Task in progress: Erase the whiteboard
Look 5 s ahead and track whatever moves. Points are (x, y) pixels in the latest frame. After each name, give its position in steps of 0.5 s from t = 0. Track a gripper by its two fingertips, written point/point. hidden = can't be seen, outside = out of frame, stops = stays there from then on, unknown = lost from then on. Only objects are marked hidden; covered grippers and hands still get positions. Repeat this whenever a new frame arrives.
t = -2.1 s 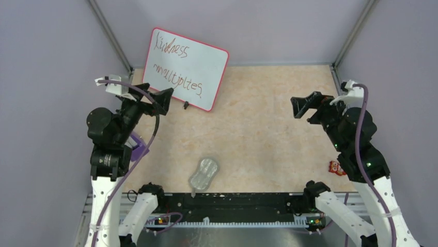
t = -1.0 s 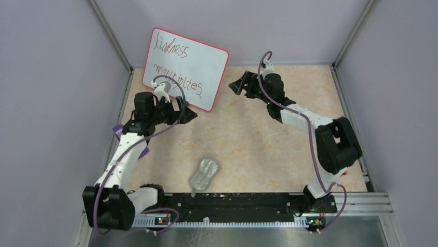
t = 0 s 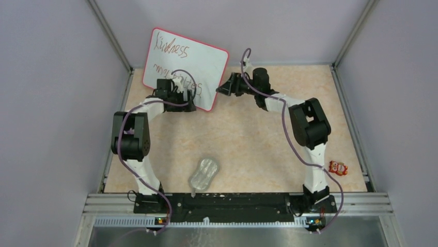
red-framed whiteboard: (185, 69) (185, 69) (185, 69) (184, 69) (185, 70) (202, 76) (224, 87) (237, 100) (240, 108) (240, 113) (241, 113)
robot's left gripper: (180, 109)/(195, 109) (184, 106)/(194, 106) (186, 105)/(189, 106) (187, 106)/(189, 106) (194, 106)/(196, 107) (208, 112)/(211, 113) (227, 127)/(229, 129) (232, 139)/(234, 141) (228, 150)/(230, 152) (217, 155)/(228, 163) (205, 160)/(222, 166)
robot's right gripper: (217, 89)/(224, 88) (217, 90)/(224, 89) (218, 90)/(225, 89) (234, 90)/(241, 91) (263, 86)/(271, 88) (268, 86)/(276, 89) (271, 86)/(279, 90) (273, 87)/(280, 91) (273, 87)/(280, 91) (273, 86)/(280, 91) (274, 89)/(282, 94)

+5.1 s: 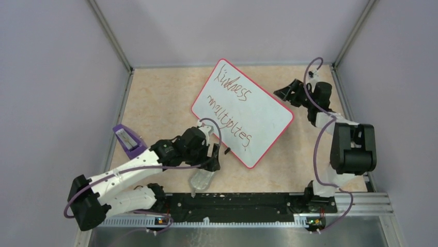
silver-grey sponge: (204, 174) (204, 174) (204, 174) (205, 174) (206, 171) (208, 166) (210, 157) (210, 149) (219, 140) (231, 139) (237, 144)
robot's left gripper: (202, 163)/(219, 168) (198, 173)/(213, 179) (201, 173)/(213, 178) (201, 172)/(214, 177) (206, 173)/(208, 173) (213, 165)/(213, 165) (215, 155)/(215, 155) (212, 146)/(212, 146) (218, 135)/(218, 135) (232, 140)/(232, 140) (245, 148)/(245, 148)
robot's right gripper: (275, 92)/(284, 95) (279, 105)/(289, 109) (279, 105)/(290, 108) (279, 106)/(290, 109) (283, 104)/(296, 109) (294, 113)/(308, 120) (290, 124)/(303, 128) (286, 113)/(294, 116) (283, 119)/(286, 119) (281, 122)/(281, 122) (280, 121)/(280, 121)

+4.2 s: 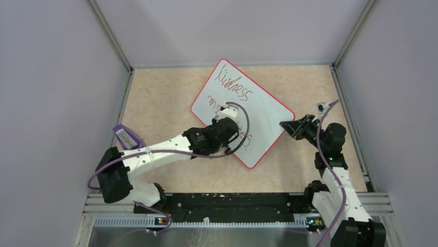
silver-grey sponge: (228, 136) (233, 141) (239, 146) (242, 150) (245, 154) (247, 158) (241, 149) (238, 142) (247, 146) (235, 133) (233, 131)
robot's left gripper: (223, 134)/(223, 134) (238, 145)/(238, 145) (246, 149)/(246, 149) (246, 147)/(246, 147) (243, 141)/(243, 141) (253, 156)/(253, 156) (239, 140)/(239, 140) (243, 140)/(243, 140) (252, 143)/(252, 143) (238, 129)/(238, 129) (239, 129)/(239, 129)

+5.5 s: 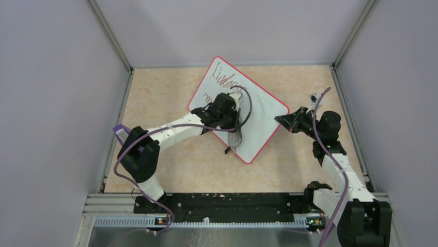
silver-grey sponge: (235, 132) (228, 126) (222, 124) (229, 129) (221, 127) (221, 125) (230, 118) (222, 116) (215, 117) (213, 120) (212, 122)
robot's left gripper: (239, 128)/(239, 128) (231, 122)/(231, 122) (225, 122)/(225, 122) (237, 127)/(237, 127) (227, 125)/(227, 125) (222, 124)/(222, 124) (239, 114)/(239, 114) (218, 114)/(218, 114) (233, 109)/(233, 109) (220, 117)/(220, 117) (219, 119)/(219, 119)

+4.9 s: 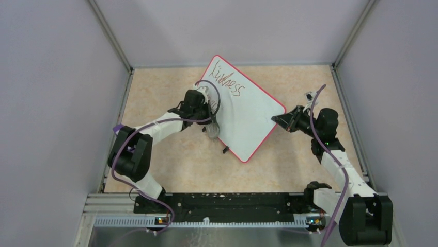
silver-grey sponge: (211, 123) (217, 115) (216, 111) (217, 107) (214, 108) (216, 105) (209, 105) (213, 101) (206, 102) (204, 100) (210, 95)
robot's left gripper: (216, 121)/(216, 121) (238, 103)/(238, 103) (209, 113)/(209, 113) (235, 95)/(235, 95) (211, 111)/(211, 111) (218, 104)/(218, 104) (220, 100)/(220, 100) (214, 101)/(214, 101) (218, 96)/(218, 96) (205, 101)/(205, 101) (217, 89)/(217, 89)

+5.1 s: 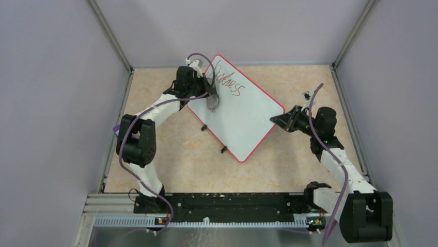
silver-grey sponge: (211, 94) (198, 102) (211, 89) (206, 88) (207, 89) (226, 113) (235, 97) (239, 90) (227, 93) (241, 86) (240, 84)
robot's left gripper: (214, 91)/(214, 91) (203, 99)/(203, 99) (214, 85)/(214, 85) (200, 92)/(200, 92) (211, 85)/(211, 85) (231, 111)/(231, 111) (239, 94)/(239, 94) (246, 85)/(246, 85) (227, 92)/(227, 92) (252, 82)/(252, 82) (233, 81)/(233, 81)

